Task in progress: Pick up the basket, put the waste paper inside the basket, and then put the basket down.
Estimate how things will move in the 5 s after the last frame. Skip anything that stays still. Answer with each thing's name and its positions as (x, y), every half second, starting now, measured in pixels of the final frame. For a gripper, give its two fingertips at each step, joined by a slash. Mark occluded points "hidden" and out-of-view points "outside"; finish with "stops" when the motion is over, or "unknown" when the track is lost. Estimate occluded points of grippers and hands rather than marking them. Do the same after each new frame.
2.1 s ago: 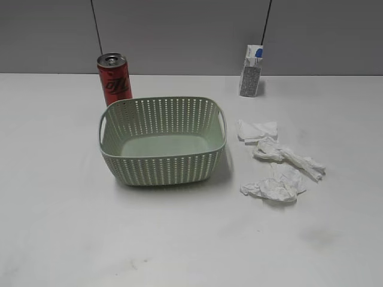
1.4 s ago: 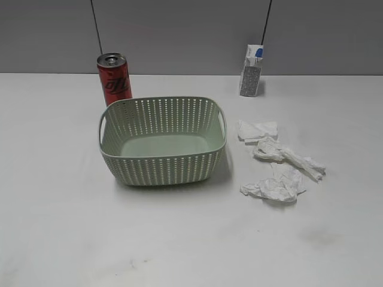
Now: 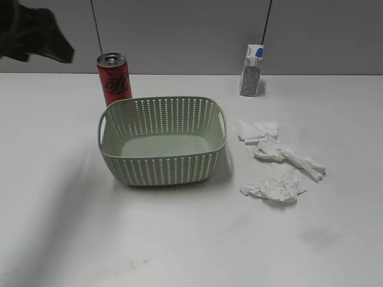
green perforated basket: (163, 141) (163, 141) (163, 141) (160, 139) (153, 143) (147, 153) (147, 150) (143, 150) (141, 151) (141, 154) (142, 158)
long twisted white tissue: (287, 157) (287, 157) (287, 157) (287, 157) (287, 157) (287, 157) (288, 157) (290, 159) (278, 160) (237, 161) (196, 162)
robot's left gripper: (34, 54)/(70, 59) (95, 115)/(126, 122) (103, 145)/(130, 148) (115, 150)/(115, 150) (98, 159)/(98, 159) (96, 161)/(96, 161) (97, 158)/(97, 158) (97, 159)/(97, 159) (86, 160)/(86, 160) (88, 167)/(88, 167) (89, 167)/(89, 167)
robot's right gripper: outside outside outside outside outside outside (296, 135)/(319, 131) (279, 153)/(298, 145) (284, 161)/(286, 160) (247, 111)/(248, 111) (154, 118)/(160, 115)

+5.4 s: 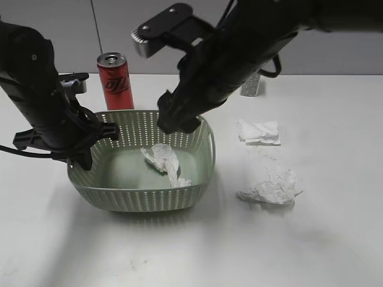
green perforated basket: (142, 160) (143, 158) (143, 158) (144, 157) (144, 157) (143, 158) (144, 157) (144, 156) (145, 155) (155, 147) (180, 132)
long twisted white tissue: (166, 163) (167, 162) (167, 161) (167, 161) (168, 167) (168, 168) (169, 168) (170, 167) (171, 166) (178, 159) (197, 144)
crumpled white tissue: (273, 188) (272, 186) (246, 128) (219, 75) (167, 153) (159, 166) (159, 166) (159, 165) (159, 165) (168, 156) (189, 139)
folded white tissue: (259, 133) (259, 133) (259, 133) (259, 133) (259, 133) (259, 133) (239, 137) (208, 144) (176, 151) (178, 147) (199, 133)
robot's left gripper: (90, 168)/(90, 168) (92, 166)/(92, 166) (92, 165)/(92, 165) (92, 165)/(92, 165) (92, 165)/(92, 165) (91, 165)/(91, 165) (90, 168)/(90, 168) (92, 165)/(92, 165) (94, 163)/(94, 163) (103, 150)/(103, 150) (136, 140)/(136, 140)
robot's right gripper: (164, 127)/(188, 105) (264, 165)/(290, 153) (270, 191)/(280, 185) (225, 71)/(227, 70) (159, 146)/(184, 127) (238, 98)/(262, 89) (244, 134)/(261, 125) (234, 43)/(234, 43) (148, 121)/(172, 110) (251, 68)/(279, 58) (313, 77)/(347, 70)

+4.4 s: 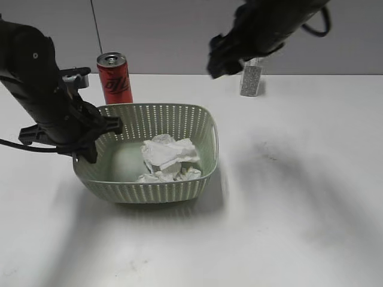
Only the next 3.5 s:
green perforated basket: (147, 152) (177, 132) (187, 136) (183, 136) (179, 136) (176, 136) stops
long twisted white tissue: (172, 164) (194, 145) (202, 144) (198, 144) (195, 144) stops
crumpled white tissue: (161, 162) (186, 140) (195, 142) (192, 142) (189, 142) stops
folded white tissue: (171, 152) (195, 133) (205, 136) (202, 136) (199, 137) stops
robot's left gripper: (95, 161)/(95, 161) (128, 137)/(128, 137) (113, 143)/(144, 146) (35, 83)/(72, 91) outside outside outside outside
robot's right gripper: (212, 74)/(240, 61) (300, 73)/(331, 66) (345, 115)/(382, 105) outside outside outside outside outside

